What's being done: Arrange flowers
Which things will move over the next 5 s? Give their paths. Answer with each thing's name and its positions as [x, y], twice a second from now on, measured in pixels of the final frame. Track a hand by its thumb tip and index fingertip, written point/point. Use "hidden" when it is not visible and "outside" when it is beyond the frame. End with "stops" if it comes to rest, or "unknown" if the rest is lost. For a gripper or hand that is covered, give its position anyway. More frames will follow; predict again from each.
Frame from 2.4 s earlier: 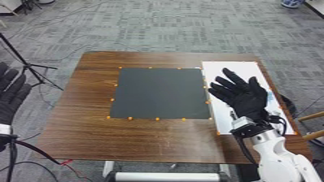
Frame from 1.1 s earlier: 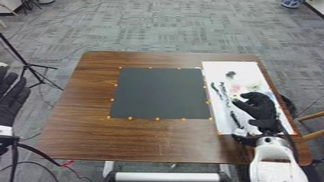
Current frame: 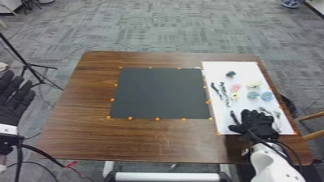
short straight green sprig: [236, 120] [236, 120] [235, 119] [234, 113] [204, 105] [161, 91] [133, 90] [127, 100] [129, 103] stops
left robot hand: [0, 82]/[10, 72] [0, 83]/[10, 73] [0, 85]/[7, 74] [0, 94]/[1, 79] [0, 96]/[0, 82] [0, 93]/[0, 81] [0, 90]/[8, 80] [0, 85]/[15, 75] [0, 85]/[20, 76] [0, 85]/[24, 75] [0, 85]/[24, 75]
right robot hand: [230, 127]/[245, 111] [235, 128]/[245, 113] [233, 127]/[242, 113] [232, 119]/[240, 111] [202, 108]/[210, 102] [156, 92]/[164, 87] [129, 95]/[132, 84] [123, 110]/[124, 95] [126, 111]/[126, 96] stops

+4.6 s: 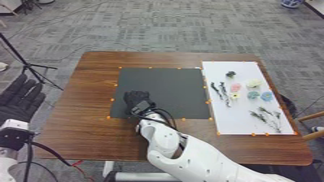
left robot hand: [0, 85]/[24, 75] [0, 85]/[24, 75] [0, 85]/[18, 76] [0, 87]/[20, 78] [0, 90]/[25, 80] [0, 91]/[24, 80] [0, 89]/[21, 80] [0, 89]/[22, 79] [0, 89]/[22, 79] [0, 89]/[19, 78] [0, 89]/[12, 78]
right robot hand: [126, 111]/[127, 96] [125, 111]/[126, 97] [126, 115]/[128, 100] [124, 123]/[128, 103] [121, 124]/[124, 103] [119, 119]/[122, 101] [114, 117]/[121, 106] [108, 128]/[117, 117] [110, 123]/[121, 110] [124, 111]/[135, 99] [158, 92]/[170, 84]

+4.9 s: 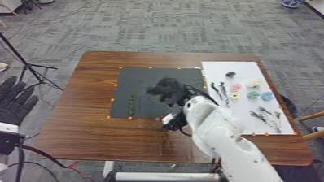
branched sprig with yellow-green buds: [267, 119] [267, 119] [267, 119] [267, 119] [267, 119] [266, 119] [266, 119] [265, 119] [263, 118] [250, 108] [213, 92]
left robot hand: [0, 88]/[14, 77] [0, 91]/[4, 80] [0, 92]/[2, 80] [0, 92]/[2, 80] [0, 93]/[2, 81] [0, 93]/[1, 82] [0, 94]/[2, 83] [0, 95]/[3, 84] [0, 95]/[3, 84] [0, 96]/[4, 86] [0, 97]/[7, 86]
right robot hand: [147, 92]/[158, 84] [202, 92]/[216, 82] [247, 100]/[265, 88] [263, 116]/[278, 101] [266, 119]/[275, 106] [268, 117]/[271, 110] [268, 119]/[270, 113] [266, 121]/[268, 115] [266, 121]/[268, 115] [256, 113]/[256, 107] [218, 94]/[217, 89]

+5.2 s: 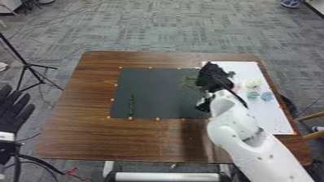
branched sprig with yellow-green buds: [193, 85] [164, 95] [160, 103] [160, 105] [160, 104] [160, 104] [159, 104] [158, 104] [165, 102] [182, 96] [180, 94]
left robot hand: [0, 97]/[9, 86] [0, 92]/[18, 81] [0, 92]/[18, 81] [0, 93]/[18, 82] [0, 94]/[19, 83] [0, 94]/[19, 84] [0, 95]/[20, 85] [0, 96]/[21, 86] [0, 96]/[20, 86] [0, 96]/[16, 86] [0, 97]/[15, 86]
right robot hand: [197, 85]/[197, 80] [168, 95]/[167, 89] [163, 107]/[164, 100] [159, 95]/[169, 80] [159, 99]/[169, 87] [159, 104]/[169, 93] [158, 107]/[167, 97] [154, 108]/[164, 97] [162, 100]/[174, 90] [177, 94]/[190, 85] [172, 98]/[181, 90]

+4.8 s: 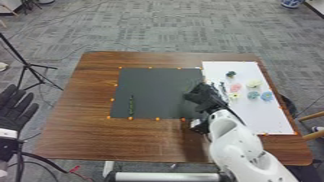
branched sprig with yellow-green buds: [194, 92] [158, 99] [156, 102] [154, 105] stops
left robot hand: [0, 97]/[13, 86] [0, 97]/[17, 86] [0, 98]/[17, 87] [0, 98]/[17, 87] [0, 98]/[17, 87] [0, 100]/[16, 89] [0, 101]/[15, 90] [0, 101]/[17, 91] [0, 101]/[18, 91] [0, 103]/[19, 93] [0, 103]/[20, 93]
right robot hand: [184, 96]/[196, 87] [153, 102]/[157, 95] [152, 109]/[158, 98] [151, 115]/[158, 102] [150, 118]/[158, 104] [161, 106]/[172, 94] [201, 105]/[215, 91] [220, 105]/[232, 90] [220, 105]/[227, 90] [215, 105]/[223, 91] [208, 101]/[216, 86]

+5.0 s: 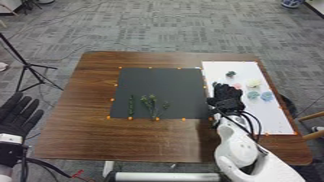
forked dark green sprig: [219, 94] [219, 94] [217, 94] [211, 94] [201, 86] [175, 91] [175, 102] [175, 104] stops
left robot hand: [0, 103]/[20, 93] [0, 103]/[21, 93] [0, 103]/[22, 94] [0, 102]/[16, 92] [0, 102]/[17, 91] [2, 98]/[28, 90] [2, 99]/[29, 91] [1, 102]/[27, 93] [0, 104]/[25, 94] stops
right robot hand: [208, 101]/[216, 86] [209, 103]/[223, 88] [212, 99]/[216, 86] [213, 101]/[215, 95] [204, 92]/[207, 86] [178, 98]/[181, 93] [176, 109]/[179, 103] [178, 106]/[185, 97] [174, 102]/[178, 95] [174, 107]/[179, 98] [174, 110]/[180, 99]

